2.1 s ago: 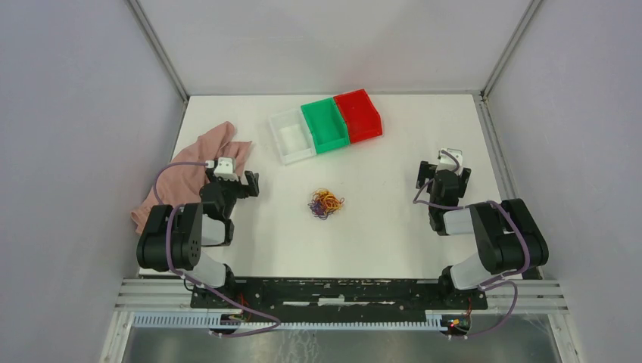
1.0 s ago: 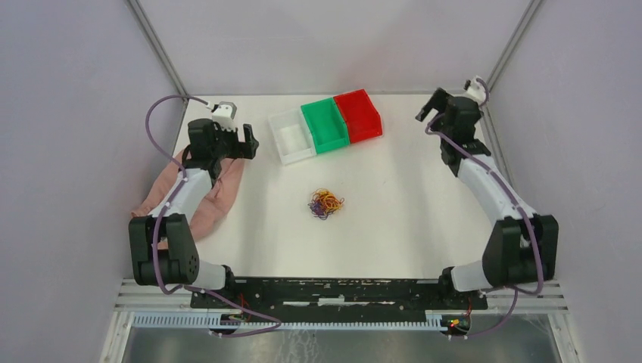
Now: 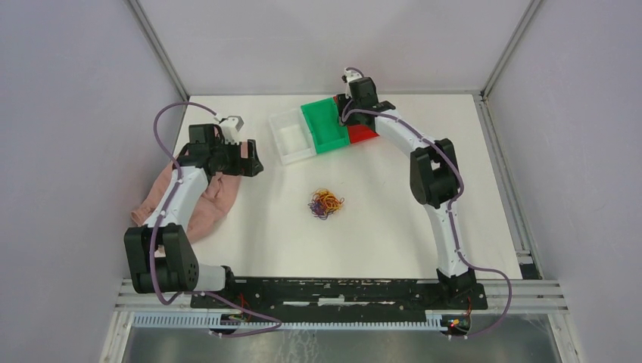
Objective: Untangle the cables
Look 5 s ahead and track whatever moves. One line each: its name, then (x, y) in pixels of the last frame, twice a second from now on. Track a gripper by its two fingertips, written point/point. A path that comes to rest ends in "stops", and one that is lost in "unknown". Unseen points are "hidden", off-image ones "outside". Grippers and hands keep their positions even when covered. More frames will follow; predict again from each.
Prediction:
clear plastic bin: (292, 135) (291, 137) (298, 156) stops
green plastic bin: (325, 125) (327, 130) (335, 152) (338, 158) stops
red plastic bin: (358, 116) (361, 124) (372, 149) (376, 159) stops
multicoloured cable tangle: (325, 204) (325, 204) (325, 204) (325, 204) (323, 205) (317, 215) (311, 226) (298, 222) (296, 225) (292, 221) (287, 211)
thin purple cable: (319, 209) (319, 209) (319, 209) (319, 209) (317, 209) (311, 219) (308, 232) (296, 229) (291, 231) (286, 226) (281, 216)
robot's left gripper: (239, 165)/(262, 168) (238, 163)/(261, 168) (239, 168)/(262, 175) (243, 177)/(264, 185) (244, 179)/(264, 188) (251, 179)/(269, 190) (279, 198)/(290, 214) (286, 201)/(291, 211) (289, 203)/(289, 203) (288, 201)/(293, 218) (288, 190)/(293, 198)
robot's right gripper: (339, 120)/(350, 118) (343, 128)/(348, 127) (353, 152)/(358, 152) (351, 161)/(370, 163) (322, 188)/(334, 187) (317, 201)/(317, 201) (303, 204)/(303, 204) (289, 199)/(289, 199) (288, 200)/(288, 200) (284, 194)/(284, 194) (278, 179)/(278, 179)

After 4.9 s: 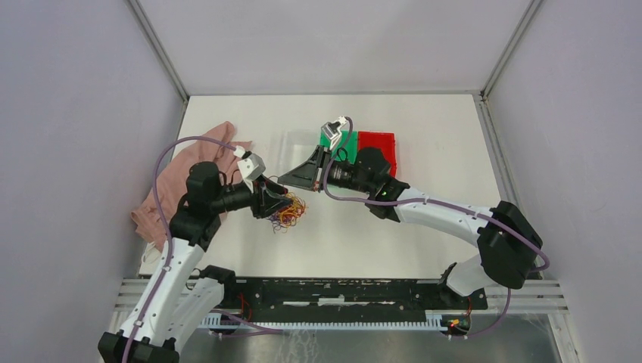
multicoloured cable tangle: (287, 213) (288, 203) (291, 204) (290, 202) (285, 204) (293, 199) (295, 204) (297, 208) (289, 210) stops
thin purple cable: (281, 218) (282, 209) (285, 209) (284, 207) (278, 207) (286, 202) (290, 204) (293, 205) (284, 208) (288, 210) (290, 206)
robot's left gripper: (288, 190)/(293, 200) (293, 191)/(293, 191) (295, 190)/(295, 190) (299, 186)/(299, 186) (299, 181)/(299, 181) (297, 166)/(297, 166) (299, 171)/(299, 171) (299, 170)/(299, 170) (299, 157)/(299, 157) (295, 129)/(295, 129) (279, 65)/(279, 65)
robot's right gripper: (278, 180)/(278, 180) (276, 176)/(279, 178) (305, 193)/(312, 181) (294, 201)/(300, 183) (286, 201)/(289, 193) (300, 208)/(309, 194) (296, 192)/(305, 170) (277, 191)/(281, 181) (275, 193)/(277, 189) (278, 202)/(284, 196) (278, 206)/(287, 199)

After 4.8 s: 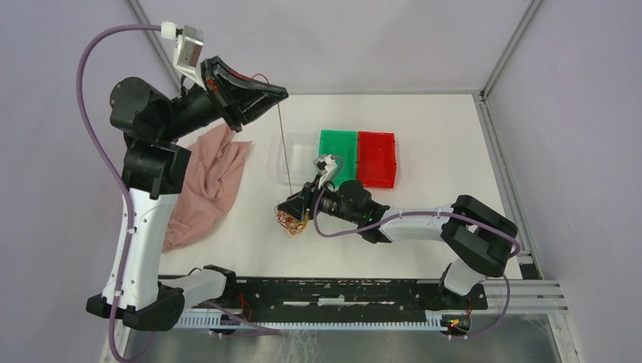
multicoloured cable tangle: (293, 218) (289, 193) (288, 216) (293, 232) (295, 230) (291, 209) (300, 202) (312, 201) (325, 203) (323, 212) (319, 219)
thin purple cable: (291, 214) (287, 192) (284, 213) (288, 229) (290, 225) (287, 204) (295, 197) (307, 196) (319, 198) (316, 207) (312, 214)
robot's left gripper: (286, 89)/(286, 89) (248, 19)/(248, 19) (261, 77)/(261, 77) (275, 104)/(275, 104) (276, 114)/(276, 114) (251, 70)/(251, 70) (205, 54)/(205, 54) outside (135, 1)/(135, 1) (257, 173)/(262, 176) (275, 198)/(287, 216)
robot's right gripper: (279, 206)/(287, 200) (277, 211)/(289, 204) (294, 214)/(310, 204) (296, 225)/(307, 218) (299, 224)/(302, 223) (298, 206)/(302, 204) (313, 201)/(329, 197) (316, 195)/(335, 194) (331, 203)/(349, 203) (328, 220)/(341, 214) (323, 224)/(330, 221)

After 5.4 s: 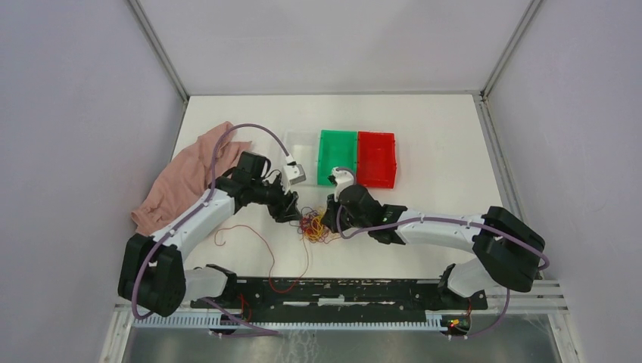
multicoloured cable tangle: (316, 226) (312, 219) (309, 213) (302, 206) (279, 206) (271, 209) (282, 210) (293, 209) (302, 200) (323, 190) (337, 191)
thin purple cable: (309, 221) (305, 215) (300, 210) (293, 203) (269, 205) (262, 208) (273, 206) (285, 203) (298, 192) (304, 178) (301, 178)
robot's left gripper: (297, 205)/(302, 217) (307, 216)/(308, 227) (299, 213)/(299, 213) (288, 200)/(288, 200) (251, 195)/(251, 195) (274, 186)/(274, 186) (286, 187)/(286, 187) (290, 186)/(290, 186) (284, 184)/(284, 184) (265, 143)/(265, 143) (233, 156)/(233, 156)
robot's right gripper: (322, 220)/(322, 220) (321, 219)/(321, 219) (337, 214)/(337, 214) (363, 206)/(363, 206) (438, 183)/(438, 183) (378, 185)/(388, 188) (300, 209)/(314, 198) (297, 189)/(297, 189) (329, 188)/(329, 188) (383, 198)/(383, 198) (426, 200)/(426, 200)

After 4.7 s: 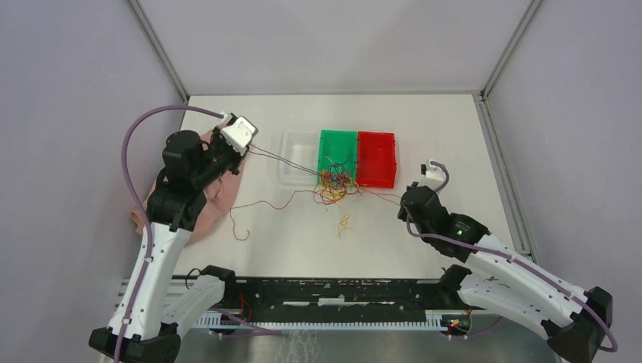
multicoloured cable tangle: (335, 185) (338, 195) (286, 200) (264, 216) (280, 217) (286, 218) (288, 221) stops
thin purple cable: (305, 170) (298, 185) (268, 170) (259, 174) (267, 170) (257, 135) (241, 91) (228, 85) (258, 125) (282, 134) (301, 122)
robot's left gripper: (248, 138)/(248, 138) (221, 169)/(221, 169) (233, 132)/(233, 132) (250, 137)/(250, 137) (251, 128)/(251, 128) (243, 95)/(243, 95) outside outside (232, 57)/(232, 57) (255, 65)/(255, 65) (288, 44)/(288, 44)
robot's right gripper: (403, 200)/(403, 200) (443, 200)/(443, 200) (399, 204)/(420, 206) (300, 211)/(313, 194) (260, 196)/(269, 183) (261, 199)/(267, 192) (275, 210)/(283, 202) (279, 209)/(291, 199) (258, 178)/(271, 166) (293, 141)/(306, 136) (317, 132)/(332, 129)

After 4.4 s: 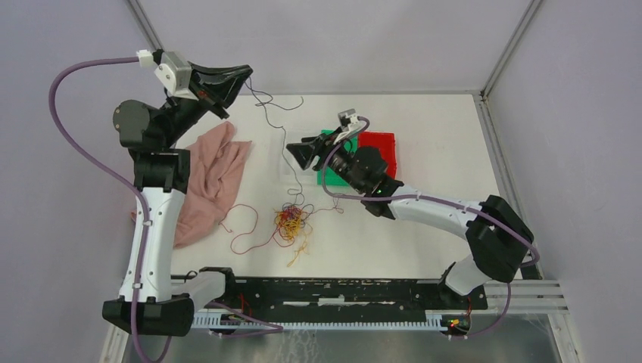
thin purple cable: (280, 135) (298, 124) (317, 112) (333, 102) (334, 122) (335, 142) (337, 155) (338, 161) stops
robot's left gripper: (251, 66)/(251, 66) (287, 46)/(287, 46) (314, 37)/(314, 37) (327, 36)/(327, 36) (331, 42)/(331, 42) (328, 102)/(328, 102) (337, 129)/(337, 129) (341, 133)/(343, 135) (334, 121)/(344, 137) (278, 115)/(293, 128) (279, 124)/(292, 140)
robot's right gripper: (287, 145)/(300, 140) (315, 133)/(329, 130) (338, 129)/(354, 129) (351, 127)/(367, 128) (358, 128)/(373, 130) (367, 132)/(381, 134) (371, 135)/(385, 138) (373, 137)/(386, 140) (369, 138)/(381, 141) (321, 174)/(336, 169) (329, 170)/(331, 169)

